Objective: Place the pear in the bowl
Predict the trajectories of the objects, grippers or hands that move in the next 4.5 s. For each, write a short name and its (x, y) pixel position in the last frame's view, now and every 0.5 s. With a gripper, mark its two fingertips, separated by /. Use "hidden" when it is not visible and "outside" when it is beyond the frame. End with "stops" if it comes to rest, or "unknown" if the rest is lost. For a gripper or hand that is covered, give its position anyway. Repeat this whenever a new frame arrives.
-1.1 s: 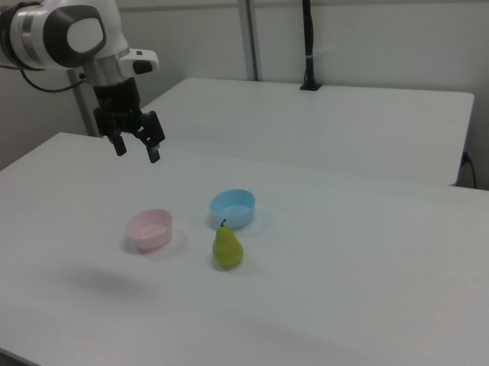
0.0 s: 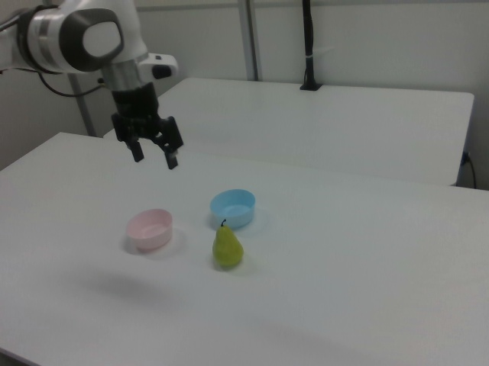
green pear: (228, 247) (228, 247) (228, 247) (226, 246) (206, 230) (186, 214) (167, 205) (153, 215) (148, 222) (151, 224)
gripper: (174, 167)/(143, 161) (217, 198)/(182, 193) (241, 234)/(207, 229) (244, 247)/(212, 244) (241, 248)/(214, 246) (221, 223)/(195, 221) (170, 207)/(148, 204) (156, 220)/(134, 217) (160, 222)/(135, 219) (167, 193)/(140, 189)

